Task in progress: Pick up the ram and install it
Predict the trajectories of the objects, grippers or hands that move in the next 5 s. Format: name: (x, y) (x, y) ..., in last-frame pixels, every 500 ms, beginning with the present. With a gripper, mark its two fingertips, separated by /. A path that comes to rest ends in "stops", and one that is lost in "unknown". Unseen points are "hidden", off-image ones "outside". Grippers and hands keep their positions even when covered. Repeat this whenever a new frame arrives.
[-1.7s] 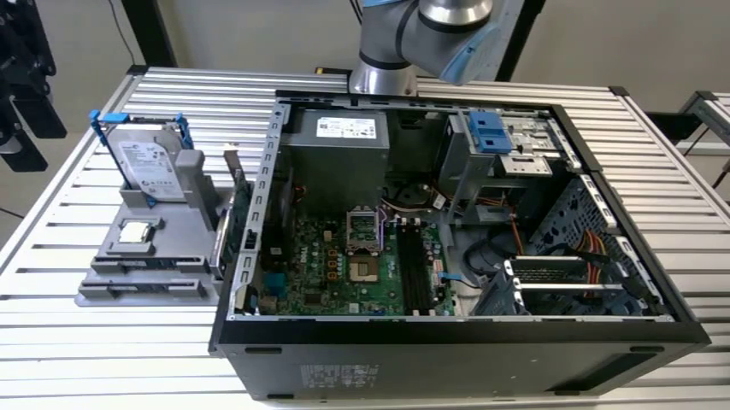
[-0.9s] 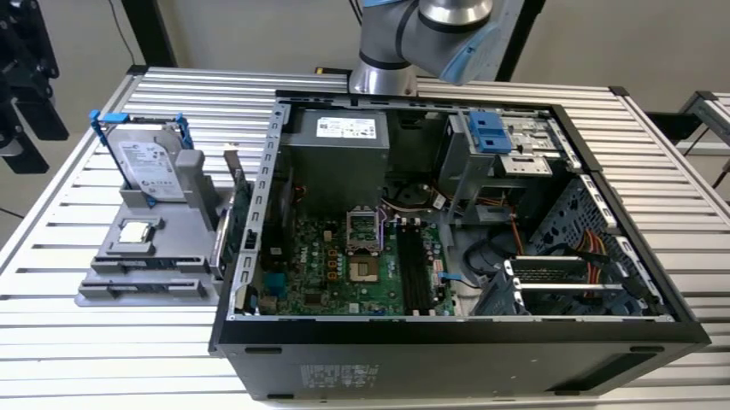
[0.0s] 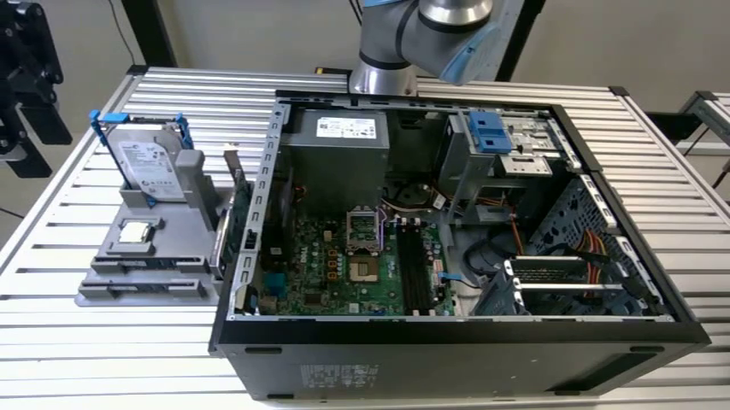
gripper: (63, 115)/(19, 184) (64, 117)/(21, 186) (68, 121)/(26, 190) (72, 124)/(28, 193) (75, 127)/(29, 196) (78, 130)/(32, 198) (81, 133)/(35, 201) (83, 135)/(38, 203) (85, 138)/(41, 206) stops

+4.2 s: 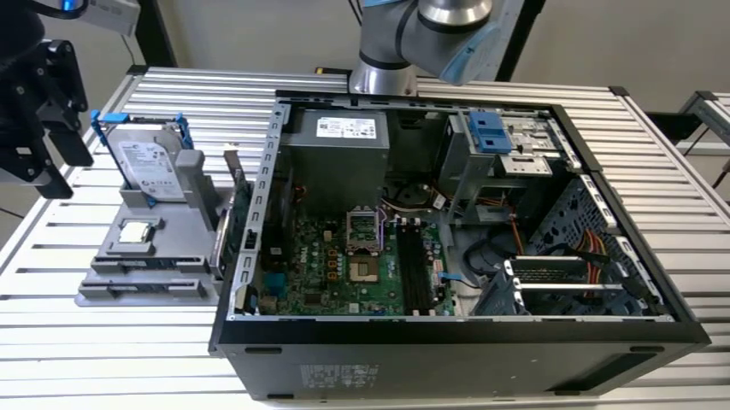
gripper: (86, 139)/(42, 206) (88, 140)/(45, 207) (89, 141)/(47, 208) (90, 143)/(48, 210) (92, 144)/(50, 211) (92, 146)/(51, 212) (93, 147)/(52, 214) (94, 149)/(53, 215) stops

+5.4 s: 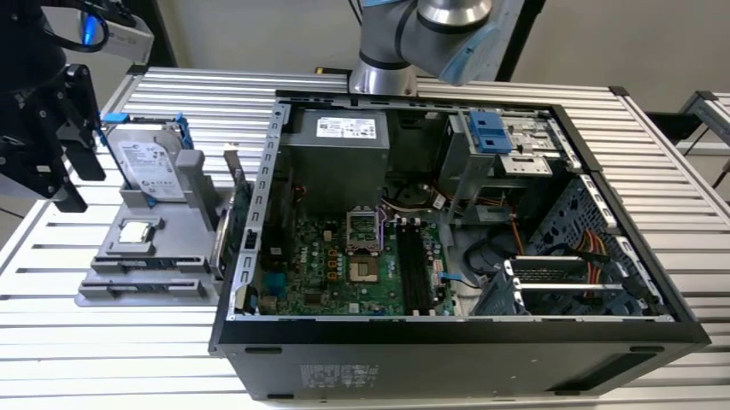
gripper: (98, 155)/(59, 220) (99, 156)/(60, 221) (100, 157)/(61, 222) (101, 159)/(62, 224) (102, 161)/(64, 226) (104, 163)/(67, 228) (110, 171)/(74, 236) (112, 174)/(77, 239) (112, 175)/(77, 239) (113, 173)/(79, 238) (115, 165)/(86, 232)

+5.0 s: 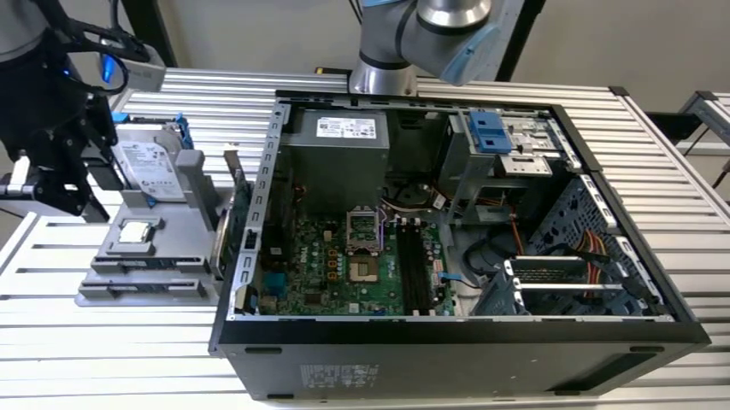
gripper: (115, 165)/(86, 232) (117, 168)/(87, 234) (118, 172)/(89, 238) (120, 177)/(92, 243) (122, 183)/(94, 249) (125, 188)/(98, 254) (126, 191)/(99, 256) (127, 193)/(100, 258) (128, 197)/(101, 262) stops

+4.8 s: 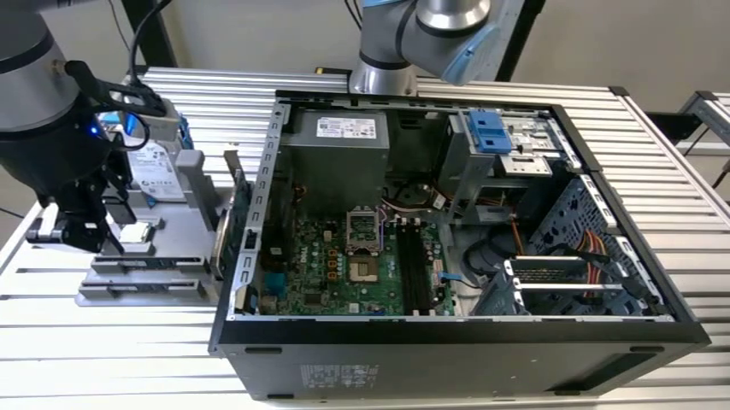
gripper: (129, 201)/(102, 266) (130, 201)/(103, 266) (131, 204)/(104, 268) (132, 207)/(106, 271) (134, 210)/(109, 274) (136, 213)/(111, 277) (138, 217)/(113, 281) (139, 221)/(115, 284) (140, 225)/(115, 288) (140, 229)/(114, 292) (142, 233)/(116, 296)

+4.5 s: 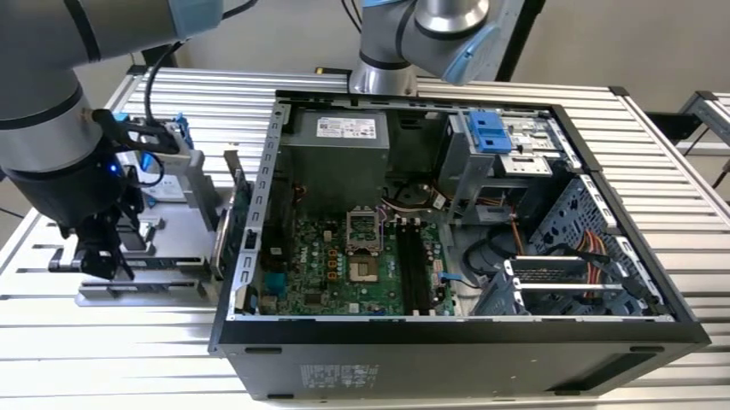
gripper: (140, 229)/(114, 292) (142, 233)/(116, 296) (144, 236)/(119, 299) (146, 239)/(120, 301) (148, 242)/(123, 304) (151, 246)/(126, 307) (153, 249)/(129, 309) stops

